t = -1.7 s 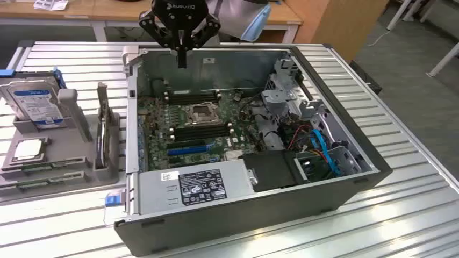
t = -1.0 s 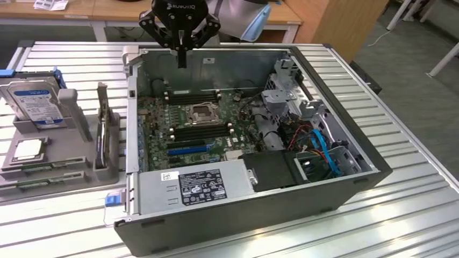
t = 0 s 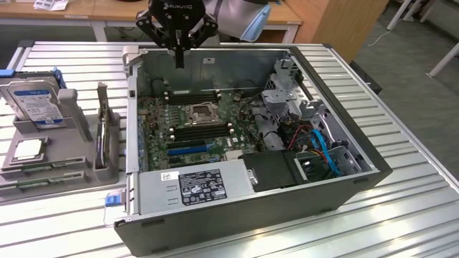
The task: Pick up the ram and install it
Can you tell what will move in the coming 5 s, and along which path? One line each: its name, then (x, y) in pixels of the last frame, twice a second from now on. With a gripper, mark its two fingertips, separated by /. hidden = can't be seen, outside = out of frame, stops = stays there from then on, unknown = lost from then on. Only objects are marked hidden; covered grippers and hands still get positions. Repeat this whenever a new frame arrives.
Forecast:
black Robotiq gripper: (178, 67)/(182, 67) (173, 68)/(178, 68) (168, 68)/(173, 68) (161, 68)/(166, 68) (153, 68)/(158, 68) (146, 69)/(151, 69) (137, 69)/(142, 69) (128, 70)/(133, 69) (120, 70)/(125, 69) (111, 70)/(116, 69) (102, 70)/(108, 69)

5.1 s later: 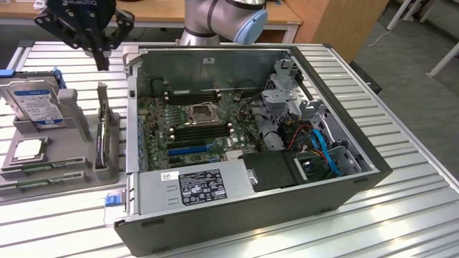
black Robotiq gripper: (100, 70)/(106, 70) (89, 71)/(95, 70) (77, 71)/(84, 70) (65, 72)/(72, 71) (53, 72)/(60, 71) (41, 72)/(48, 72) (33, 73)/(40, 72) (25, 73)/(32, 72) (16, 73)/(24, 73) (8, 74)/(16, 73) (5, 75)/(12, 74)

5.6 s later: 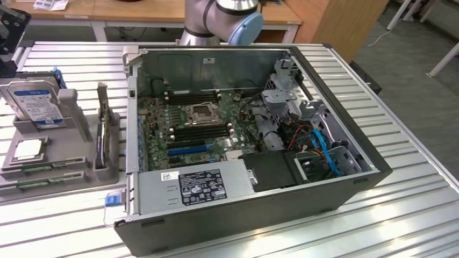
black Robotiq gripper: (4, 77)/(11, 77) (2, 81)/(10, 80) (1, 85)/(8, 83) (0, 88)/(6, 87) stops

